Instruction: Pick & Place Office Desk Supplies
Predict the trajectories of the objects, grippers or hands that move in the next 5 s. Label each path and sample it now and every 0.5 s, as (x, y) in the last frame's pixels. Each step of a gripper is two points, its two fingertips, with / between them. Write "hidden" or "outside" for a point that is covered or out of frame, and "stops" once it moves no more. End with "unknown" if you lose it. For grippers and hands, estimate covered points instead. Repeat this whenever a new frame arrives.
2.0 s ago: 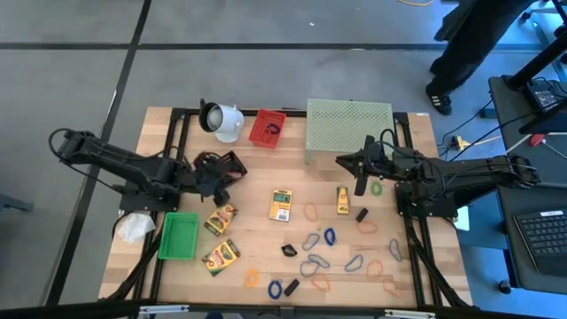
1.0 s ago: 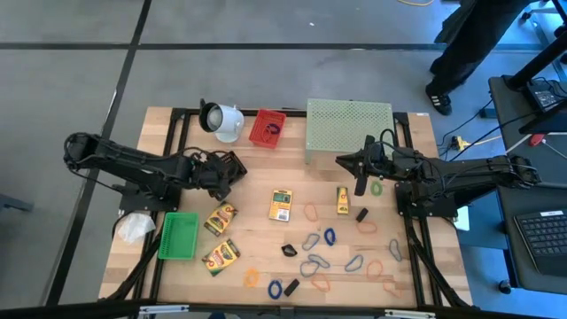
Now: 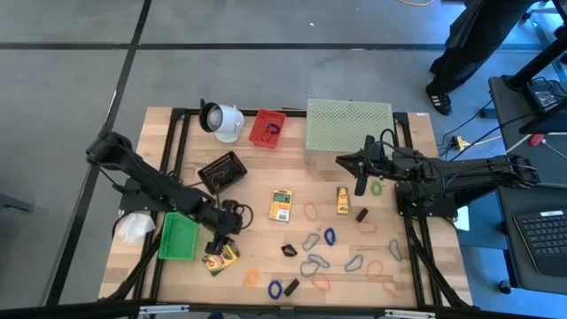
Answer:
yellow crayon box: (221, 257) (221, 257) (221, 258) (230, 258) (245, 245) (253, 230) (252, 222) (221, 220) (204, 239) (217, 231) (218, 235)
robot's left gripper: (238, 231)/(234, 241) (237, 240)/(234, 247) (235, 243)/(233, 246) (243, 241)/(243, 241) (254, 229)/(254, 229) (255, 223)/(255, 223) (250, 219)/(250, 219) (221, 220)/(221, 220) (190, 234)/(190, 234) (191, 212)/(191, 212) (202, 214)/(205, 222)

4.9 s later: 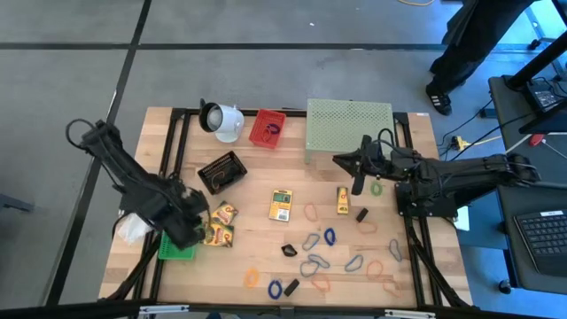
yellow crayon box: (218, 235) hidden (218, 235) (218, 235) (224, 228) (232, 219) (238, 213) stops
robot's left gripper: (199, 212)/(202, 218) (218, 229)/(218, 241) (220, 242)/(220, 255) (219, 242)/(219, 254) (222, 234)/(219, 245) (236, 216)/(235, 226) (237, 205)/(239, 214) (234, 203)/(238, 211) (230, 203)/(237, 212) (217, 205)/(226, 212) (219, 207)/(228, 212)
robot's right gripper: (332, 159)/(333, 157) (312, 177)/(312, 174) (286, 195)/(284, 186) (262, 208)/(261, 198) (260, 211)/(259, 202) (260, 212)/(260, 204) (261, 217)/(261, 208) (263, 222)/(262, 212) (263, 224)/(263, 214) stops

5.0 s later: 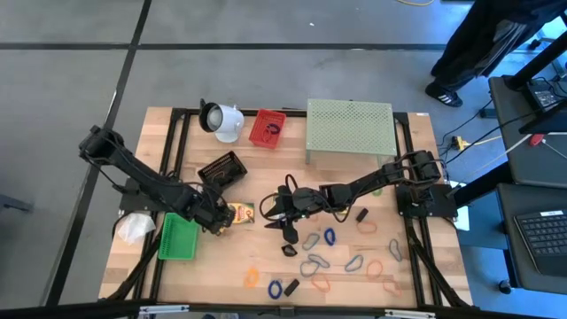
yellow crayon box: (238, 213) (241, 214) (238, 214) (233, 214) (228, 214) (196, 209) (178, 221) (179, 230) (180, 233) (178, 236) (176, 237)
robot's left gripper: (219, 207)/(228, 212) (224, 209)/(232, 214) (227, 209)/(230, 211) (228, 209)/(228, 209) (226, 209)/(226, 209) (203, 204)/(203, 204) (178, 218)/(178, 218) (179, 227)/(179, 227) (181, 230)/(182, 231) (178, 222)/(183, 226) (217, 198)/(222, 203)
robot's right gripper: (265, 226)/(264, 217) (265, 226)/(264, 216) (265, 226)/(264, 216) (265, 226)/(264, 216) (265, 226)/(264, 216) (265, 226)/(265, 217) (266, 227)/(265, 217) (266, 227)/(265, 217) (266, 227)/(265, 217) (266, 227)/(265, 217) (280, 206)/(283, 198)

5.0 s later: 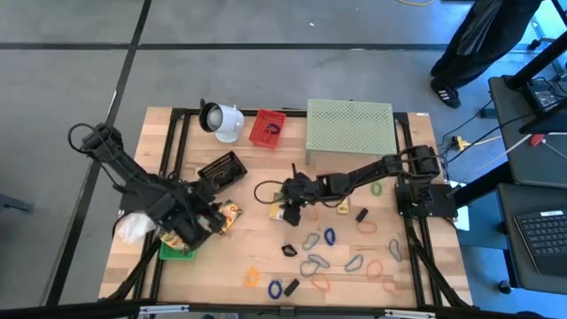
yellow crayon box with white barcode label: (281, 205) (283, 203) (283, 202) (283, 202) (283, 202) (285, 202) (284, 201) (283, 200) (283, 200) (283, 212) (283, 226)
robot's left gripper: (217, 198)/(222, 203) (246, 199)/(251, 206) (261, 205)/(263, 212) (260, 210)/(261, 213) (263, 209)/(266, 214) (272, 209)/(274, 216) (274, 210)/(276, 217) (274, 209)/(276, 216) (274, 212)/(276, 220) (270, 210)/(271, 218) (270, 209)/(272, 218)
robot's right gripper: (280, 206)/(283, 198) (294, 203)/(297, 195) (316, 203)/(319, 194) (329, 203)/(333, 195) (304, 196)/(309, 191) (302, 194)/(309, 190) (287, 193)/(295, 187) (285, 191)/(291, 187) (290, 190)/(291, 190) (291, 192)/(291, 191) (285, 209)/(285, 209)

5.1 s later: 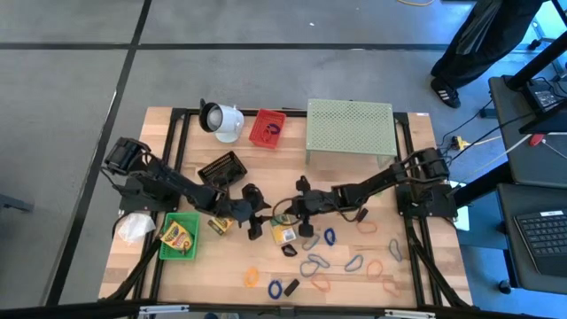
yellow crayon box with white barcode label: (283, 229) (277, 230) (274, 232) (265, 229) (227, 225) (188, 232) hidden hidden hidden (176, 237) (176, 237)
robot's left gripper: (272, 208)/(273, 217) (275, 214)/(276, 224) (275, 218)/(275, 219) (274, 220)/(274, 220) (238, 219)/(238, 219) (189, 222)/(189, 222) (185, 228)/(185, 228) (186, 226)/(186, 226) (180, 224)/(184, 229) (223, 210)/(227, 219) (280, 238)/(278, 250)
robot's right gripper: (284, 212)/(284, 212) (276, 214)/(276, 214) (276, 216)/(276, 215) (286, 220)/(285, 210) (302, 218)/(302, 207) (304, 225)/(304, 216) (305, 226)/(304, 216) (305, 227)/(304, 218) (304, 227)/(304, 218) (300, 226)/(300, 217) (299, 223)/(299, 214)

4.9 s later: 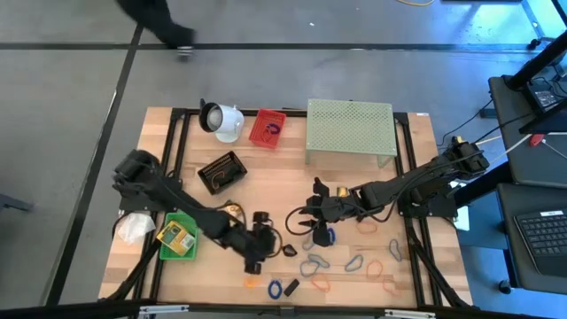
small black clip: (289, 251) (289, 251) (291, 252) (283, 237) hidden hidden hidden hidden hidden hidden hidden
robot's left gripper: (276, 238)/(274, 250) (287, 244)/(285, 255) (288, 249)/(287, 251) (264, 212)/(264, 212) (225, 173)/(225, 173) (213, 172)/(214, 174) (207, 172)/(213, 180) (218, 180)/(224, 189) (246, 206)/(248, 217) (254, 217)/(252, 229) (261, 218)/(259, 230)
robot's right gripper: (299, 223)/(299, 214) (299, 223)/(299, 214) (298, 220)/(300, 211) (298, 219)/(300, 209) (298, 217)/(300, 207) (298, 215)/(300, 206) (298, 215)/(300, 206) (302, 232)/(303, 223) (316, 251)/(314, 241) stops

